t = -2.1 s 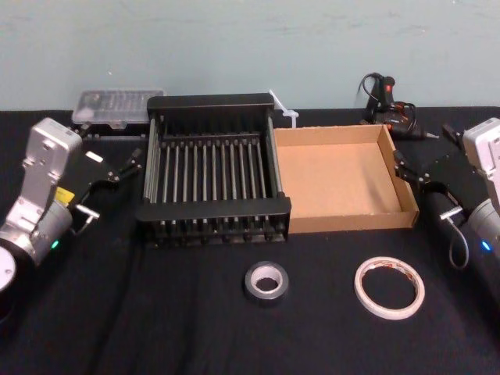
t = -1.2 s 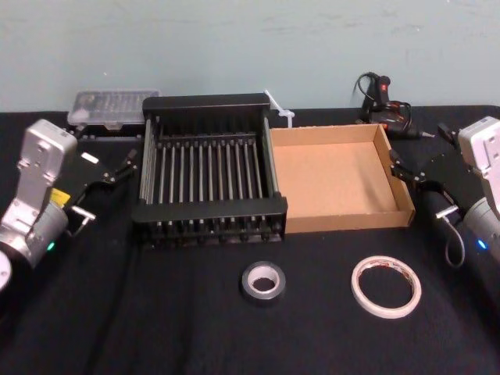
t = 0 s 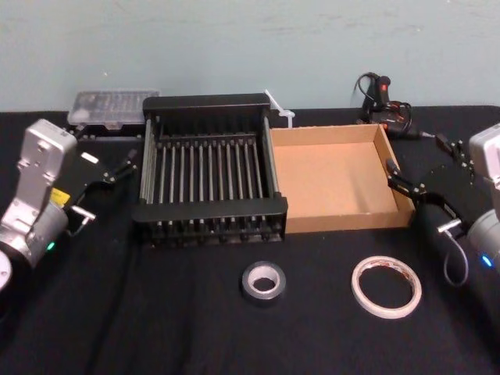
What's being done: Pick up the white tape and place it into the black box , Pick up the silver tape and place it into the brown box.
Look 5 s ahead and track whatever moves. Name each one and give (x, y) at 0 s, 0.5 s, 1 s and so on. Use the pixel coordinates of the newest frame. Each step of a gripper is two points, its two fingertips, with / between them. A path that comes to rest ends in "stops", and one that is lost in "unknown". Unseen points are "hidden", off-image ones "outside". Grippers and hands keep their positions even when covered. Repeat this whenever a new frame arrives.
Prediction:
robot's right gripper: (393, 161)/(440, 140) (405, 181)/(453, 160) (414, 217)/(461, 198) (400, 246)/(444, 227) (393, 261)/(436, 242) (392, 269)/(433, 249) (390, 274)/(431, 255) (388, 280)/(429, 261) (387, 284)/(427, 264) (387, 284)/(428, 265) (393, 280)/(420, 267)

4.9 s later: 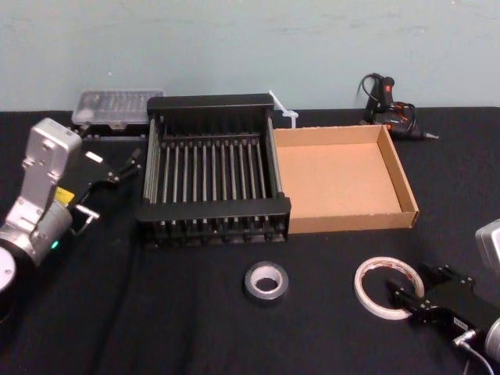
white tape roll: (388, 288) (386, 288) (384, 288) (382, 288) (383, 272) (384, 245) (371, 221) (355, 197) (323, 175) (293, 161) (267, 147)
robot's right gripper: (391, 281)/(423, 266) (403, 277)/(414, 271) (407, 276)/(412, 274) (404, 270)/(409, 267) (406, 252)/(410, 250) (409, 226)/(414, 223) (399, 199)/(404, 197) (383, 179)/(388, 178) (349, 156)/(354, 154) (313, 143)/(318, 141) (289, 131)/(294, 129)

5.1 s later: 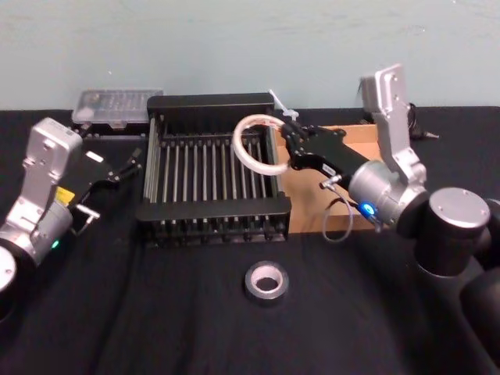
white tape roll: (262, 145) (243, 139) (237, 137) (236, 145) (239, 177) stops
robot's right gripper: (284, 128)/(289, 126) (264, 123)/(269, 121) (255, 120)/(259, 118) (254, 120)/(260, 117) (244, 123)/(267, 113) (238, 128)/(276, 112) (241, 136)/(278, 120) (251, 148)/(288, 133) (268, 173)/(305, 152) (281, 196)/(317, 171) (285, 218)/(321, 190)

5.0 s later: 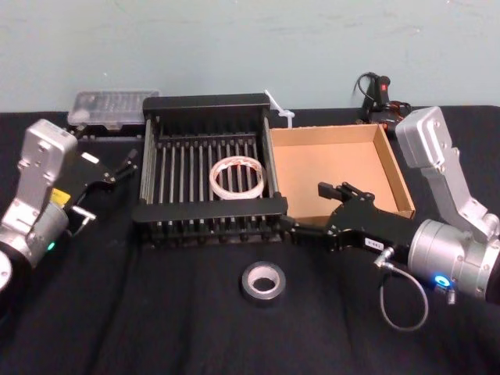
silver tape roll: (266, 283) (266, 283) (266, 283) (266, 283) (266, 283) (266, 283) (266, 283) (266, 283) (266, 282) (268, 277) (270, 273)
robot's right gripper: (285, 218)/(321, 190) (283, 246)/(318, 215) (278, 266)/(311, 235) (272, 267)/(304, 239) (267, 270)/(299, 243) (265, 271)/(297, 242) (263, 273)/(295, 245) (263, 274)/(294, 245) (264, 273)/(293, 246) (271, 266)/(286, 252) (277, 262)/(283, 256)

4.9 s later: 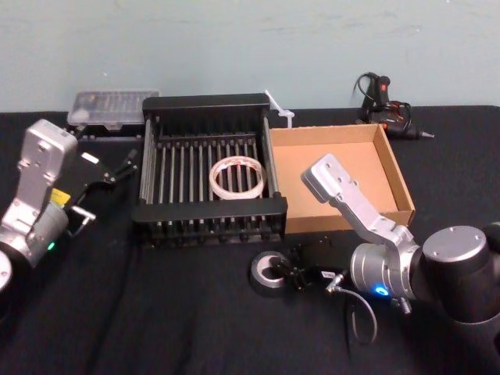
silver tape roll: (270, 273) (269, 273) (265, 260) (264, 236) (273, 213) (292, 188) (312, 165) (330, 155) (334, 146) (328, 149) (326, 158)
robot's right gripper: (277, 262)/(283, 256) (277, 262)/(283, 256) (270, 251)/(276, 246) (271, 223)/(278, 218) (280, 199)/(287, 194) (297, 178)/(304, 175) (326, 156)/(333, 154) (341, 146)/(348, 145) (344, 139)/(351, 138) (334, 143)/(341, 142) (335, 152)/(342, 151)

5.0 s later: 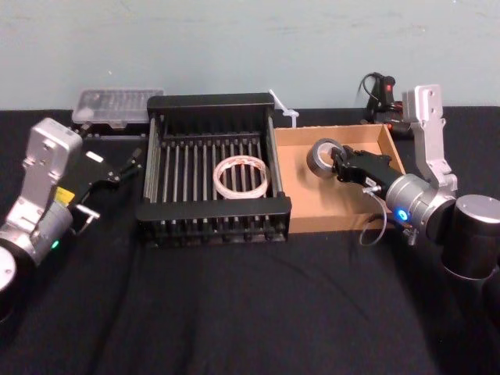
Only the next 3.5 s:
silver tape roll: (326, 158) (325, 159) (322, 176) stops
robot's right gripper: (335, 152)/(342, 151) (334, 153)/(341, 152) (325, 153)/(347, 150) (316, 158)/(353, 152) (317, 160)/(357, 153) (325, 165)/(369, 155) (333, 171)/(379, 160) (334, 177)/(380, 165)

